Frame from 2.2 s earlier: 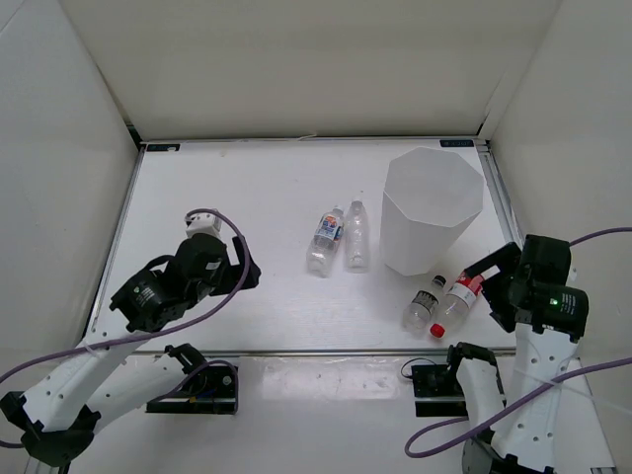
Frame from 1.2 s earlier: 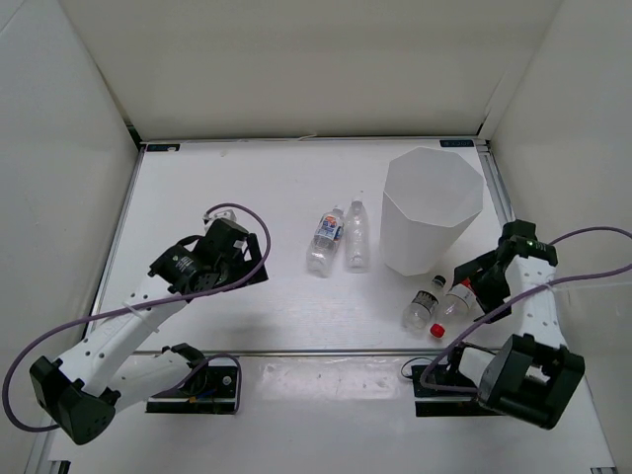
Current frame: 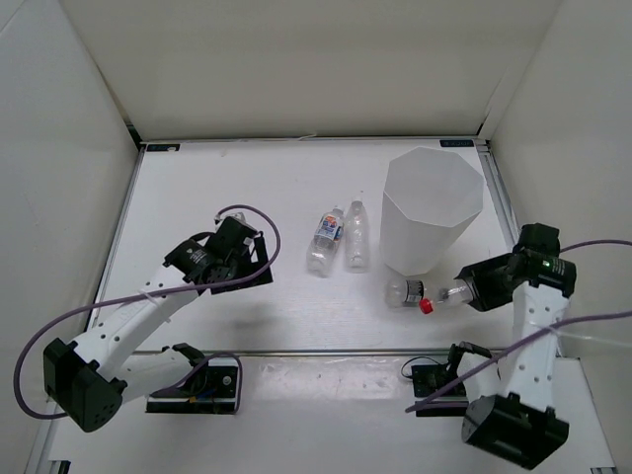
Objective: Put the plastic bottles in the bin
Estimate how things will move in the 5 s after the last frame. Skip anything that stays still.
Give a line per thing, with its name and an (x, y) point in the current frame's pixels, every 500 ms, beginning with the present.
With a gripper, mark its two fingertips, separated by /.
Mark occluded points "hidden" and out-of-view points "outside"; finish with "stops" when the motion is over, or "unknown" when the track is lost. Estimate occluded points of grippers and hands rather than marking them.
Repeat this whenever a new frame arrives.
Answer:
red-capped bottle with red label: (464, 290) (527, 190) (462, 161) (432, 215) (412, 205) (415, 217) (412, 212) (412, 212) (414, 210) stops
bottle with blue label: (325, 242) (325, 242) (325, 242) (325, 242) (325, 242) (324, 243) (319, 222) (371, 160) (445, 149) (440, 225) hidden
robot's left gripper: (233, 285)/(268, 278) (237, 279)/(272, 273) (235, 278)/(271, 272) (253, 245)/(288, 241) (293, 227)/(324, 230) (317, 223)/(345, 227) (307, 240)/(329, 241) (350, 83)/(376, 85) (434, 159)/(460, 166) (398, 122)/(437, 134) (279, 178)/(315, 181)
robot's right gripper: (457, 280)/(465, 299) (504, 185)/(514, 206) (450, 155)/(468, 169) (454, 148)/(494, 168) (447, 161)/(488, 176) (443, 176)/(484, 189) (451, 181)/(493, 193) (453, 185)/(492, 203) (467, 182)/(505, 202) (476, 223)/(501, 256) (439, 278)/(437, 314)

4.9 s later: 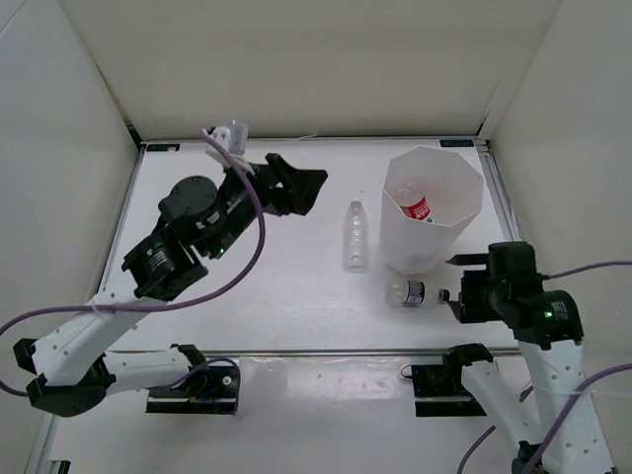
black-capped bottle with black label: (417, 293) (417, 292) (415, 288) (416, 287) (417, 289) (423, 288) (440, 265) (451, 198) (434, 193) (438, 195) (438, 195)
robot's left gripper: (288, 165)/(325, 170) (265, 203)/(301, 204) (254, 221)/(290, 222) (249, 228)/(285, 228) (243, 236)/(278, 234) (240, 238)/(275, 235) (234, 244)/(268, 237) (253, 246)/(289, 238) (287, 222)/(318, 214) (335, 217)/(361, 216) (346, 240)/(362, 239)
robot's right gripper: (449, 261)/(450, 299) (421, 295)/(414, 326) (415, 285)/(413, 317) (417, 280)/(415, 312) (414, 275)/(416, 305) (405, 287)/(410, 307) (415, 274)/(422, 296) (456, 164)/(473, 184) (446, 159)/(479, 183) (438, 182)/(469, 201) (435, 186)/(468, 202)

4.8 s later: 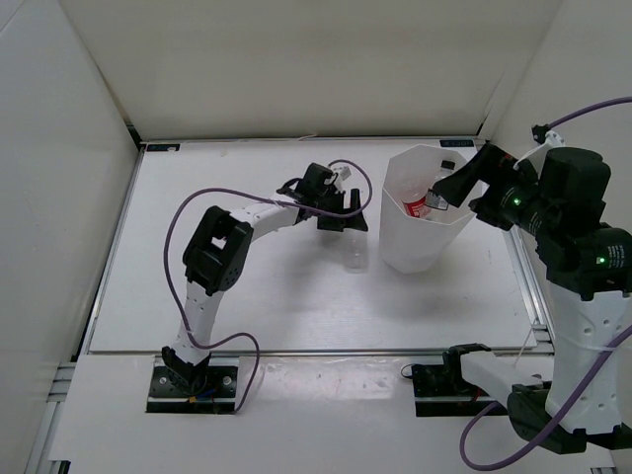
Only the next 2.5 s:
black-capped bottle with black label: (438, 195) (438, 195) (438, 195) (435, 200) (434, 207) (433, 212)
clear unlabelled bottle: (354, 236) (335, 229) (392, 116) (427, 151) (430, 182) (429, 189)
robot's left gripper: (343, 228)/(367, 228) (325, 246)/(343, 246) (377, 95)/(402, 104) (409, 164)/(441, 180) (280, 171)/(318, 183) (171, 247)/(211, 233)
robot's right gripper: (436, 185)/(470, 201) (433, 197)/(466, 212) (456, 185)/(490, 206) (484, 172)/(519, 196) (455, 187)/(490, 211) (453, 196)/(490, 217)

